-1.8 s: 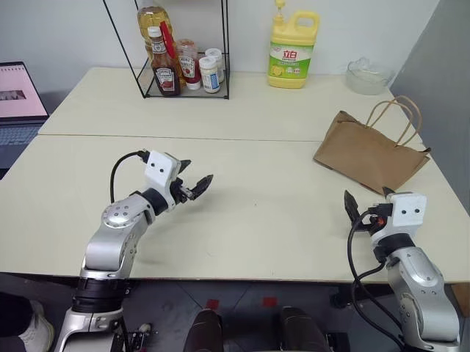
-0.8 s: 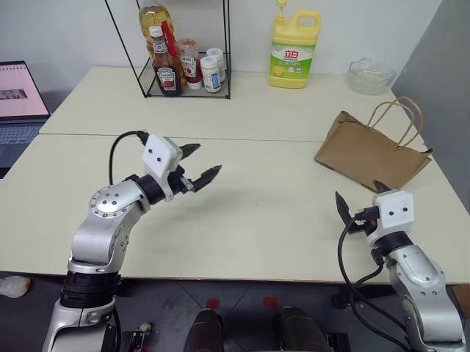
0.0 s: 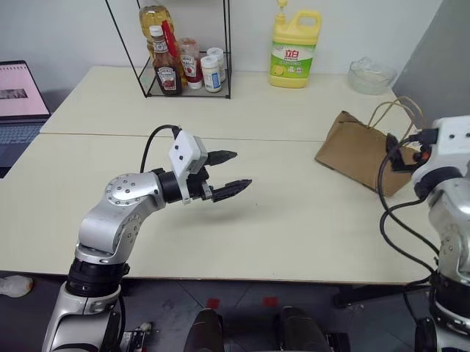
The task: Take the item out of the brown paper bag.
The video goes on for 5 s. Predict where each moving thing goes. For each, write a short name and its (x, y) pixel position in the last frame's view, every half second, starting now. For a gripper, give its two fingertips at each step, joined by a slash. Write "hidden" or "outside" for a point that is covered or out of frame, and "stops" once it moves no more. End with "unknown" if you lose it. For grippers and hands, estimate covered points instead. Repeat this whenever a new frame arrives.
brown paper bag: (371, 153) (371, 153) (371, 153) (365, 147) (337, 141) (294, 142) (258, 147) (254, 149) (253, 152) stops
left gripper: (238, 154)/(253, 180) (240, 154)/(255, 181) (241, 154)/(255, 181) (233, 156)/(248, 182) (220, 160)/(237, 184) (207, 162)/(224, 184) (195, 161)/(214, 181) (195, 159)/(214, 179) (196, 157)/(214, 178) (198, 146)/(214, 165) (202, 107)/(208, 116)
right gripper: (388, 133)/(425, 129) (394, 115)/(417, 112) (397, 103)/(407, 100) (387, 86)/(391, 83) (348, 68)/(351, 64) (294, 68)/(296, 64) (246, 76)/(248, 72) (246, 82)/(248, 77) (246, 94)/(252, 81) (275, 144)/(290, 114) (294, 185)/(313, 155)

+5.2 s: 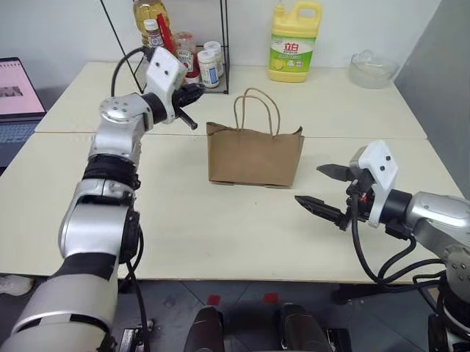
brown paper bag: (256, 155) (251, 164) (252, 173) (251, 203) (251, 203) (251, 203) (251, 203) (251, 198) stops
left gripper: (203, 87)/(205, 90) (217, 134)/(218, 137) (211, 175)/(211, 177) (214, 193)/(215, 196) (232, 214)/(218, 240) (243, 222)/(234, 240) (254, 230)/(249, 239) (266, 223)/(264, 226) (265, 216)/(262, 219) (268, 217)/(265, 220) (272, 214)/(269, 218)
right gripper: (295, 197)/(316, 168) (303, 210)/(323, 179) (302, 225)/(319, 192) (299, 234)/(314, 199) (283, 275)/(292, 229) (283, 281)/(290, 234) (283, 288)/(289, 239) (285, 302)/(286, 251) (269, 292)/(260, 248) (256, 275)/(247, 246) (251, 270)/(250, 267)

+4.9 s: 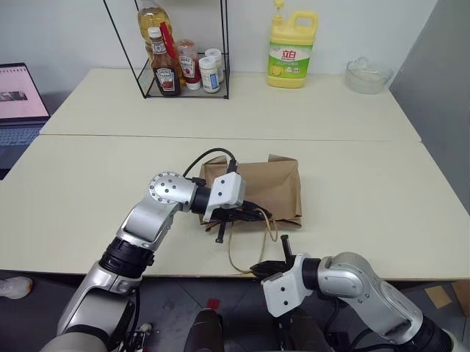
brown paper bag: (251, 194) (252, 195) (256, 193) (256, 195) (257, 196) (258, 191) (258, 191) (259, 192) (263, 196) (260, 194) (258, 192)
left gripper: (272, 214)/(269, 218) (271, 215)/(269, 219) (275, 186)/(274, 189) (277, 151)/(276, 154) (280, 140)/(279, 143) (281, 143)/(281, 146) (280, 133)/(279, 136) (278, 136)/(278, 139) (284, 136)/(283, 139) (281, 135)/(280, 138) (277, 135)/(276, 138)
right gripper: (250, 271)/(250, 268) (252, 269)/(251, 266) (258, 273)/(258, 270) (261, 285)/(260, 282) (266, 284)/(266, 281) (295, 282)/(290, 252) (249, 209)/(254, 185) (242, 213)/(250, 185) (253, 210)/(256, 183) stops

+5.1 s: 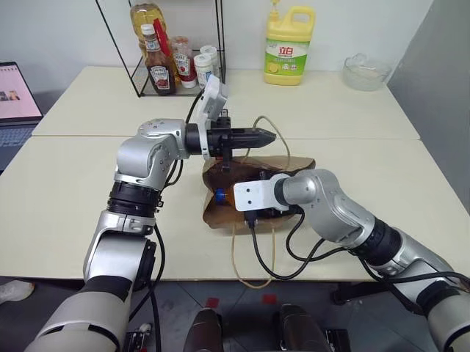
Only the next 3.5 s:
brown paper bag: (257, 191) (256, 187) (257, 187) (260, 184) (261, 184) (259, 183) (261, 181) (270, 173)
orange soda bottle: (256, 197) (254, 191) (256, 180) (286, 152) (372, 180) (374, 210) (380, 219) (380, 219)
left gripper: (276, 135)/(275, 138) (276, 132)/(275, 135) (276, 130)/(275, 132) (276, 128)/(276, 131) (277, 128)/(277, 131) (279, 127)/(278, 130) (275, 124)/(276, 130) (267, 111)/(275, 132)
right gripper: (253, 210)/(256, 184) (253, 205)/(255, 178) (251, 200)/(255, 164) (276, 177)/(284, 128) (356, 195)/(366, 162) (357, 217)/(364, 183) (341, 200)/(356, 157) (320, 203)/(336, 161)

